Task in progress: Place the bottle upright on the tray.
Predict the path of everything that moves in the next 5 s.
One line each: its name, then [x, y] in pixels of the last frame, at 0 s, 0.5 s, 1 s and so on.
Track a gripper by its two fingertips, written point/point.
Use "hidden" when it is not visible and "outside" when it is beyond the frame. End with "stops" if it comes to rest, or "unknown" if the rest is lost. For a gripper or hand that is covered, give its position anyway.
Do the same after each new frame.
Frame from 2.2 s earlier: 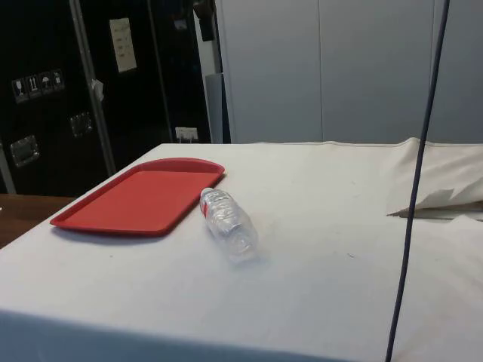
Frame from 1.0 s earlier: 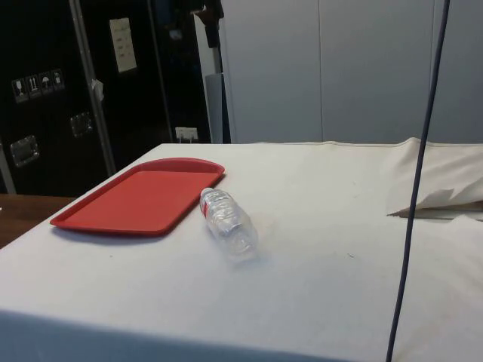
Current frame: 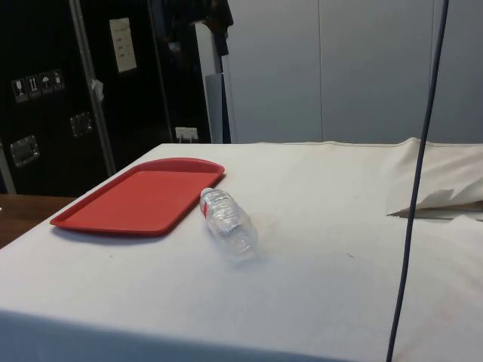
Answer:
black two-finger gripper: [180, 70]/[223, 55] [181, 73]/[226, 58] [181, 75]/[229, 59] [181, 76]/[230, 60] [178, 79]/[229, 63] [174, 87]/[225, 72] [172, 100]/[224, 85] [172, 114]/[225, 98] [174, 128]/[227, 113] [176, 144]/[229, 130] [183, 159]/[234, 145]

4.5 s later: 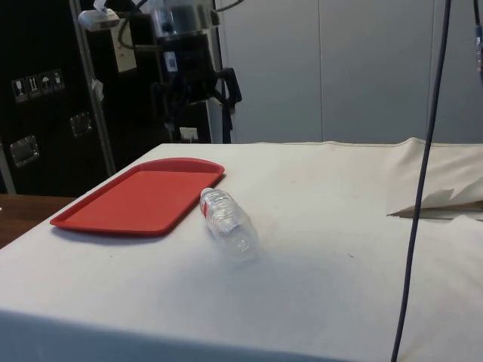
black two-finger gripper: [176, 144]/[229, 130] [183, 159]/[234, 145] [189, 172]/[238, 158] [194, 182]/[242, 168] [195, 190]/[243, 177] [194, 197]/[243, 186] [193, 203]/[243, 193] [195, 204]/[244, 193] [195, 204]/[244, 194] [195, 208]/[244, 198] [197, 213]/[245, 201]

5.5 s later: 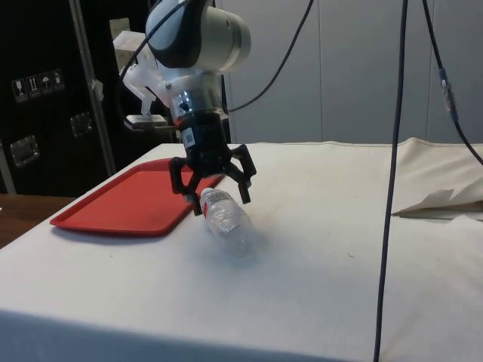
clear plastic bottle: [229, 222] [229, 222] [229, 222] [229, 222] [229, 222] [229, 222] [229, 222] [229, 221] [230, 218] [231, 216] [231, 208]
black two-finger gripper: [198, 215]/[247, 202] [199, 214]/[246, 202] [199, 214]/[245, 203] [197, 215]/[242, 204] [197, 215]/[242, 205] [195, 215]/[241, 206] [194, 216]/[241, 208] [197, 217]/[236, 209] [203, 217]/[229, 211] [208, 217]/[221, 213] [208, 209]/[220, 204]

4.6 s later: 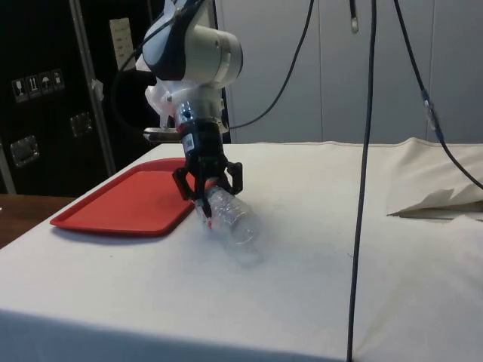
clear plastic bottle: [231, 215] [231, 206] [230, 201] [228, 188] [225, 175] [223, 160] [221, 149] [222, 148] [219, 140] [217, 132] [215, 125]
black two-finger gripper: [208, 216]/[221, 212] [208, 207]/[220, 202] [208, 202]/[220, 197] [205, 189]/[218, 185] [202, 175]/[215, 170] [200, 159]/[213, 155] [198, 146]/[211, 142] [199, 143]/[212, 139] [197, 133]/[210, 129] [196, 123]/[209, 120] [195, 114]/[209, 111]

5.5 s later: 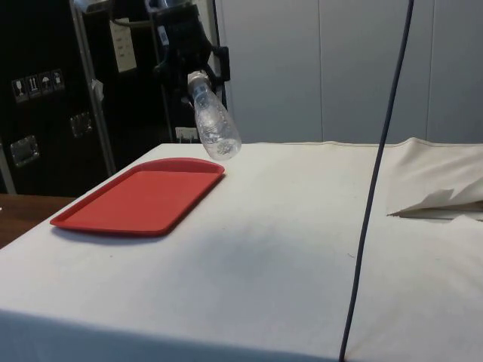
clear plastic bottle: [213, 118] [203, 121] [192, 125] [181, 126] [170, 126] [159, 126] [151, 125] [145, 124] [146, 122] [150, 121] [154, 119]
black two-finger gripper: [194, 105]/[208, 102] [184, 104]/[200, 101] [175, 103]/[191, 100] [165, 102]/[182, 99] [155, 100]/[172, 98] [145, 99]/[162, 97] [138, 97]/[156, 95] [132, 94]/[150, 93] [133, 94]/[151, 93] [136, 94]/[154, 92] [139, 94]/[158, 92]

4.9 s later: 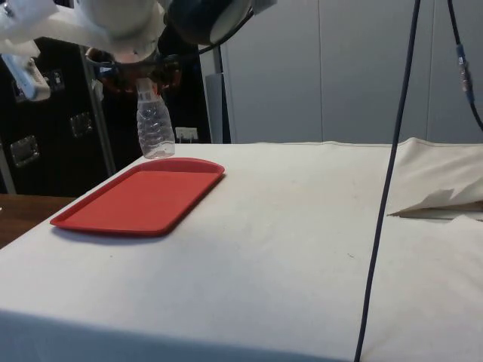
clear plastic bottle: [153, 120] [156, 116] [160, 112] [162, 110] [162, 109] [161, 109] [159, 111] [158, 120] [157, 133] [158, 142] [158, 143]
black two-finger gripper: [139, 94]/[157, 92] [142, 93]/[160, 90] [144, 92]/[163, 89] [147, 91]/[165, 88] [148, 90]/[166, 88] [148, 91]/[166, 89] [148, 94]/[166, 92] [148, 102]/[166, 101] [147, 114]/[165, 113] [147, 122]/[165, 121] [147, 123]/[165, 122]

